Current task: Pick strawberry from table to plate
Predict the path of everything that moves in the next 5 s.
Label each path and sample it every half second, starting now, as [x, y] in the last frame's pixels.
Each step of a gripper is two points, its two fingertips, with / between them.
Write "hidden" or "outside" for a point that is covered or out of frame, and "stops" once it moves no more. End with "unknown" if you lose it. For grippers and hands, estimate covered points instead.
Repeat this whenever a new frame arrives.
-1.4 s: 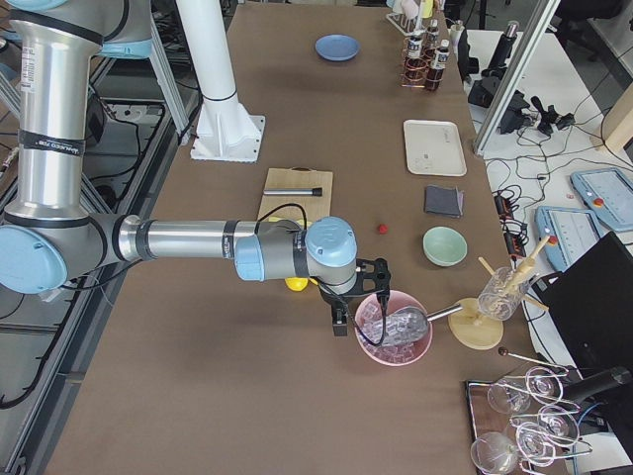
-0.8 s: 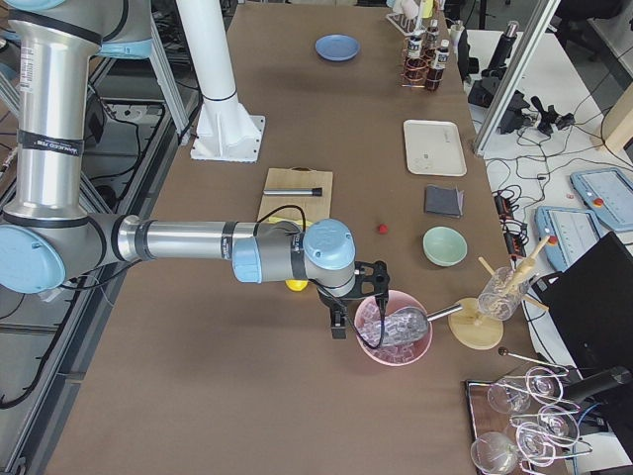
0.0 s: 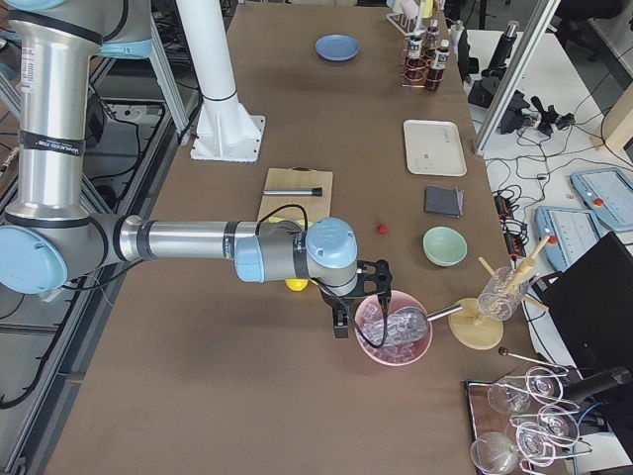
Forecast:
robot's left gripper: outside outside outside outside outside outside outside outside outside/[346, 5] [345, 15]/[343, 20] [342, 26]/[339, 32]

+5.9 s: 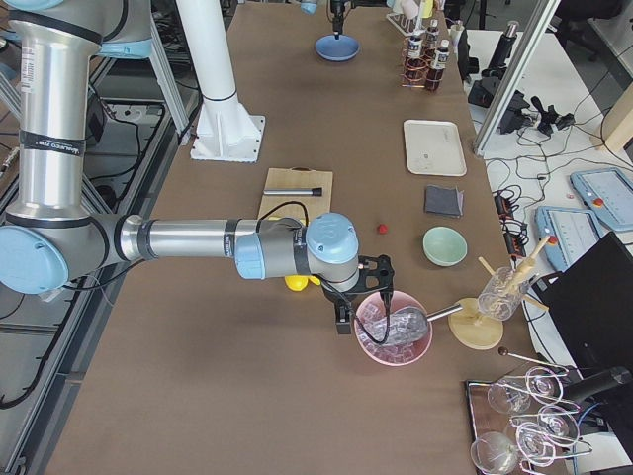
blue plate: [337, 47] [338, 47] [338, 47] [347, 41] [359, 39] [360, 63] [359, 87] [347, 109] [335, 131] [331, 141] [333, 140]
robot's left gripper: [338, 34]/[334, 39] [336, 36]/[333, 40] [333, 40]/[333, 40] [347, 31]/[347, 32] [359, 24]/[359, 24] [360, 44]/[360, 44] [352, 79]/[352, 79] [331, 110]/[332, 110] [324, 124]/[324, 124] [327, 128]/[327, 128] [338, 117]/[339, 121]
robot's right gripper: [345, 290]/[346, 326] [345, 289]/[347, 325] [346, 288]/[348, 325] [349, 286]/[351, 322] [356, 274]/[360, 309] [378, 240]/[382, 271] [386, 210]/[389, 237] [385, 204]/[387, 228] [385, 206]/[385, 230] stops

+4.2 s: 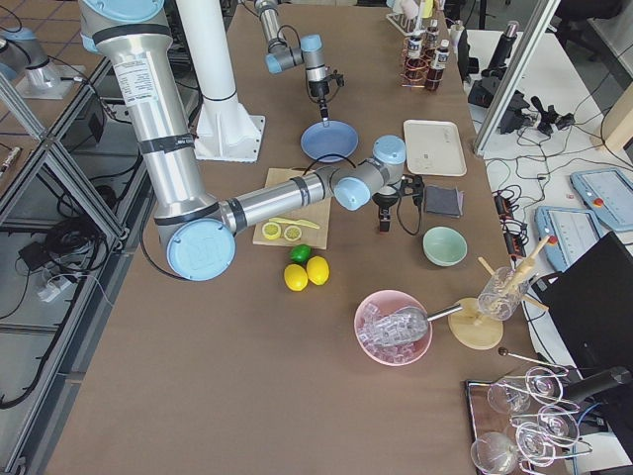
red strawberry: [382, 229] [382, 229] [382, 229] [382, 229] [382, 229] [382, 227] [383, 225] [376, 200] [367, 169] [350, 148] [327, 136]
robot's left gripper: [324, 128]/[325, 128] [333, 124]/[333, 126] [339, 111]/[342, 116] [350, 99]/[352, 105] [356, 91]/[358, 96] [355, 86]/[358, 92] [356, 84]/[358, 89] [363, 74]/[365, 78] [380, 42]/[380, 49] [382, 15]/[379, 24] outside/[368, 4]
robot's right gripper: [383, 206]/[383, 230] [381, 206]/[381, 229] [381, 206]/[381, 229] [387, 206]/[388, 228] [385, 215]/[386, 236] [382, 219]/[383, 238] [381, 220]/[381, 231] [392, 197]/[392, 204] [379, 160]/[378, 167] [347, 141]/[347, 147] [326, 129]/[325, 136]

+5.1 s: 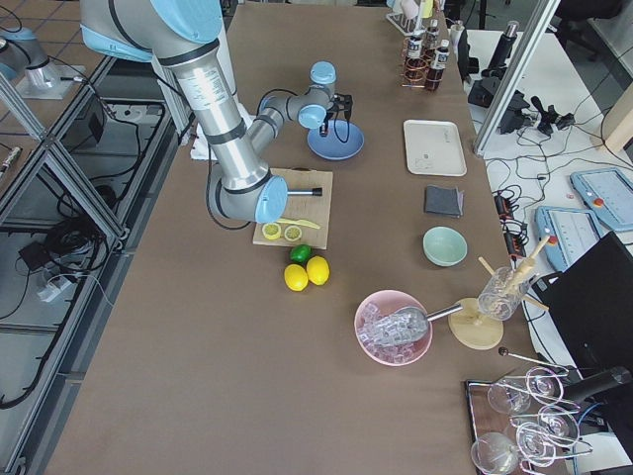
red strawberry: [323, 134] [329, 137] [335, 140] [335, 140] [335, 140] [335, 140] hidden hidden [335, 140] stops
robot's left gripper: outside/[366, 3] outside/[361, 5] outside/[360, 5] outside/[360, 5] outside/[359, 5] outside/[359, 5] outside/[355, 5] outside/[352, 6] outside/[351, 8] outside/[353, 7] outside
robot's right gripper: [324, 129]/[324, 136] [331, 131]/[330, 138] [337, 136]/[336, 143] [336, 138]/[335, 144] [336, 132]/[333, 146] [345, 125]/[341, 144] [370, 131]/[367, 151] [382, 171]/[384, 194] [383, 227]/[391, 254] [378, 280]/[389, 313] [366, 308]/[376, 344]

